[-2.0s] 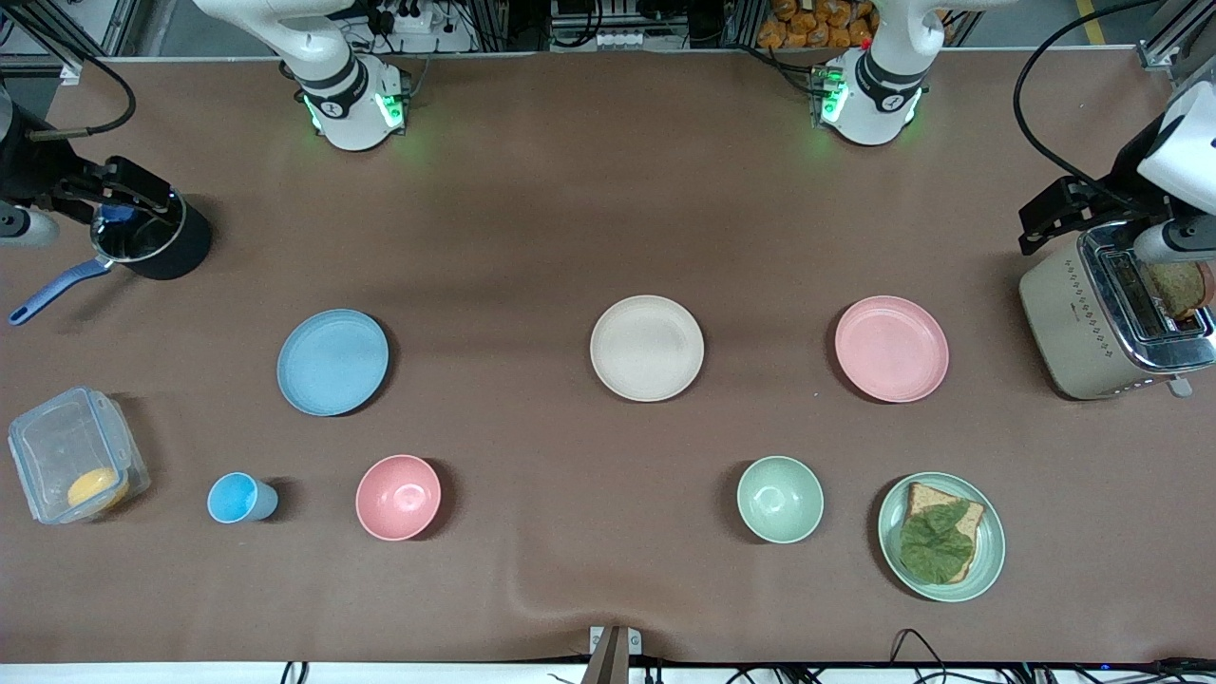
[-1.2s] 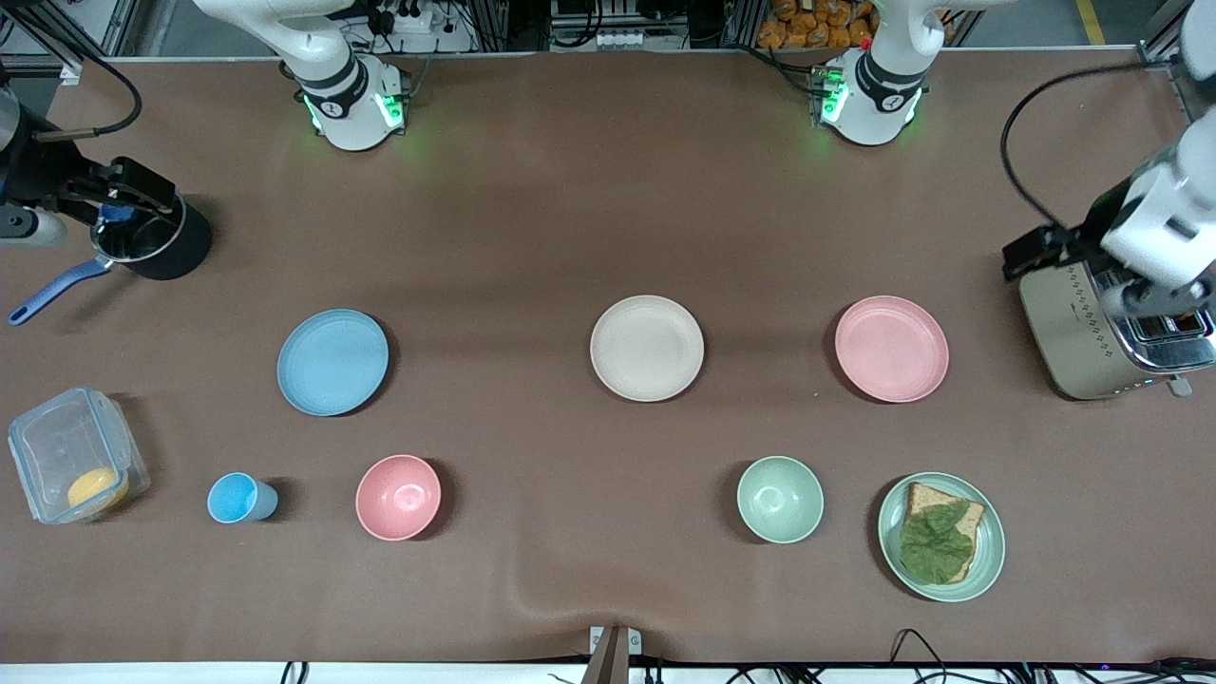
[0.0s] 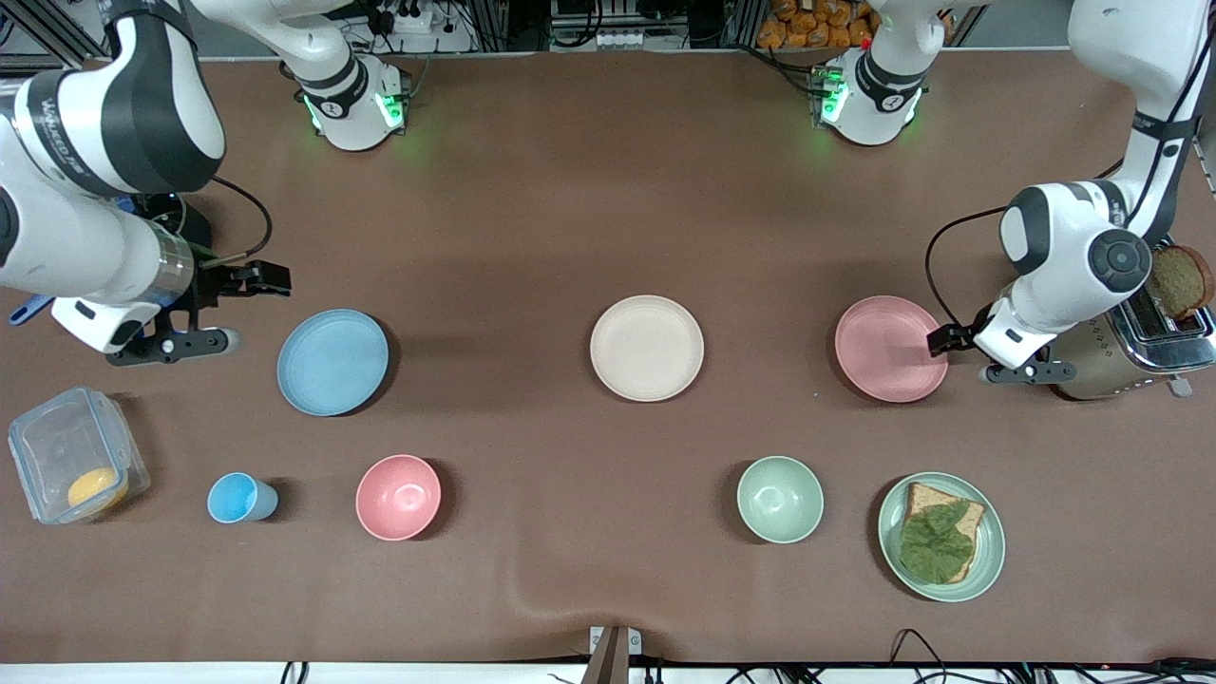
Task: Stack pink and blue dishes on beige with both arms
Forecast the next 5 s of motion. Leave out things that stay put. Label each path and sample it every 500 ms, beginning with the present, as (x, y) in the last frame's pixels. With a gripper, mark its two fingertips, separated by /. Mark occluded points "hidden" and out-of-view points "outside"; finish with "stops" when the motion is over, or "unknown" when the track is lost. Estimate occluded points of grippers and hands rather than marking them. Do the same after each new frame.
pink plate: (891, 348) (892, 348) (893, 349) (866, 353) (815, 361) (772, 358) (689, 349) (661, 341) (651, 344) (644, 352) (644, 352)
robot's left gripper: (936, 354)/(987, 352) (930, 360)/(979, 358) (931, 364)/(965, 362) (945, 368)/(951, 368) (886, 355)/(889, 354) (834, 345)/(837, 345) (738, 333)/(741, 333) (709, 324)/(711, 323) (701, 332)/(703, 331) (690, 334)/(700, 331) (684, 341)/(731, 327)
robot's right gripper: (218, 299)/(284, 289) (229, 308)/(292, 300) (236, 315)/(297, 308) (242, 321)/(301, 315) (248, 334)/(306, 327) (254, 346)/(309, 340) (271, 365)/(324, 357) (259, 372)/(306, 361) (268, 366)/(311, 356) (291, 362)/(311, 358) (300, 360)/(302, 359)

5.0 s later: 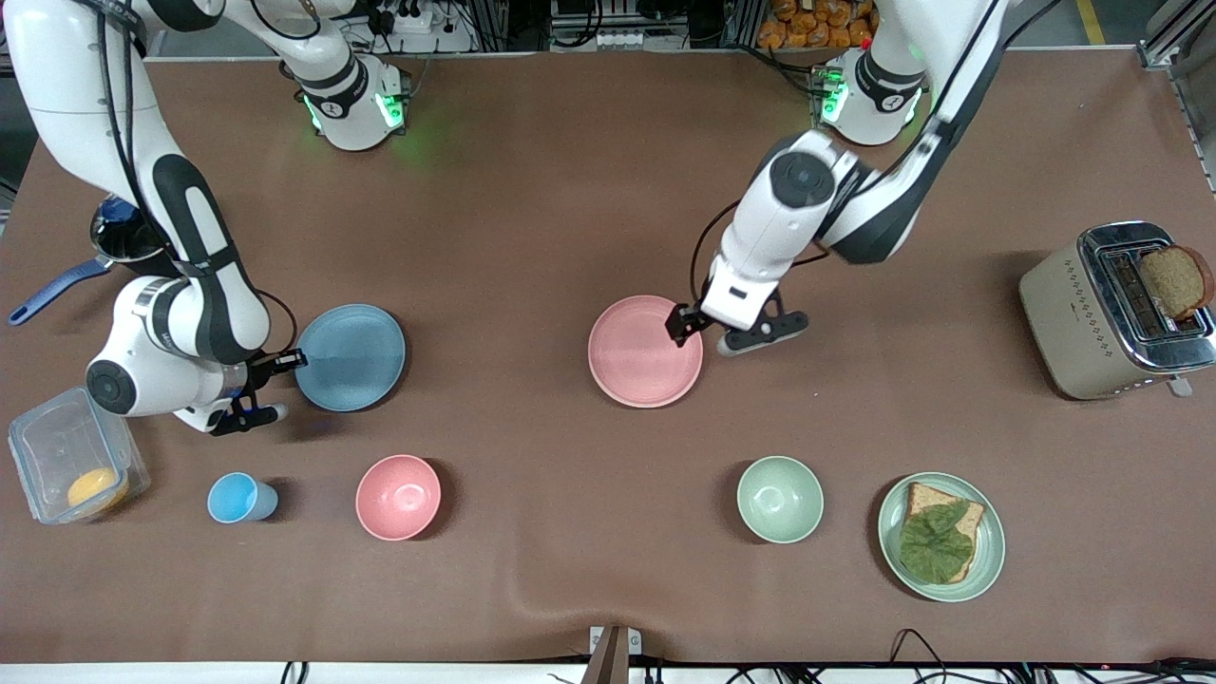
blue plate: (350, 357) (365, 341) (432, 334) (533, 324) (608, 325) (646, 329) (646, 335) (646, 341) stops
robot's left gripper: (679, 342)/(721, 330) (806, 310)/(871, 287) (949, 302)/(1024, 287) (1039, 291)/(1117, 280) (1045, 289)/(1122, 275) (1051, 280)/(1129, 266) (1025, 265)/(1101, 251) (1019, 256)/(1096, 246) stops
robot's right gripper: (300, 360)/(302, 360) (308, 346)/(310, 345) (371, 331)/(373, 331) (478, 310)/(481, 310) (555, 316)/(557, 316) (593, 318)/(595, 318) (597, 324)/(599, 323) (595, 335)/(598, 334) (584, 340)/(610, 336) (500, 351)/(553, 343) (422, 347)/(475, 333)

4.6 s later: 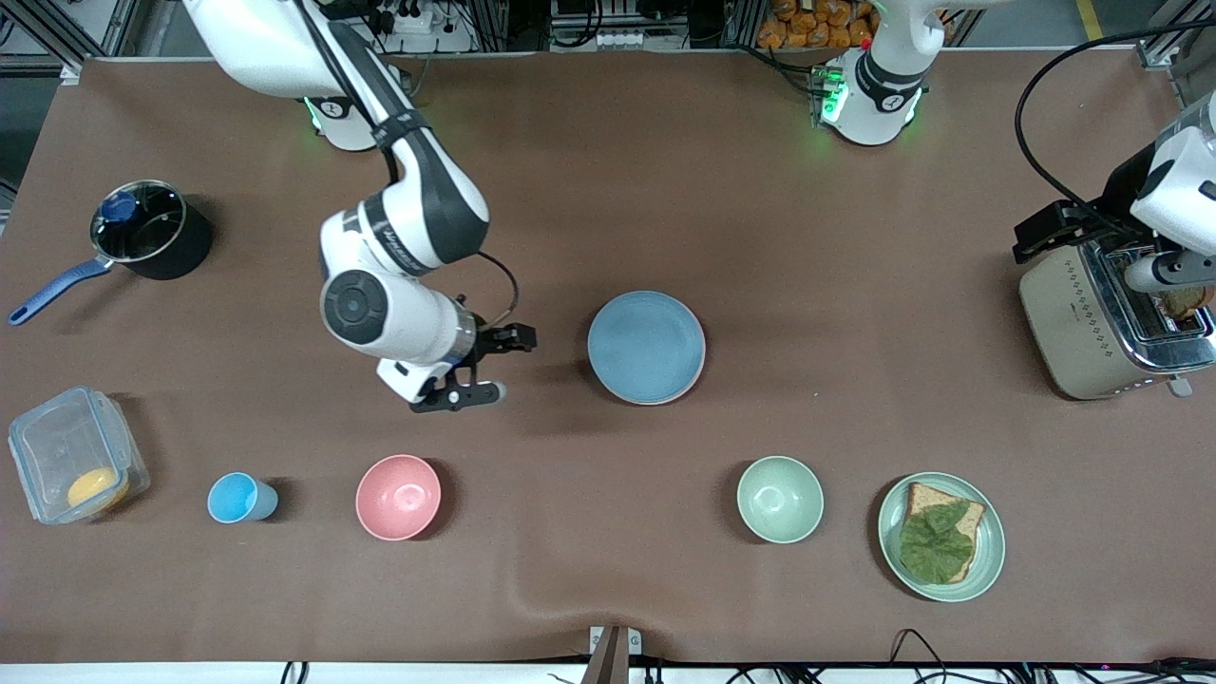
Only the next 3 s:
robot's right gripper: (473, 354)/(527, 344) (398, 346)/(450, 330) (304, 322)/(355, 308) (195, 273)/(256, 261) (117, 236)/(188, 225) stops

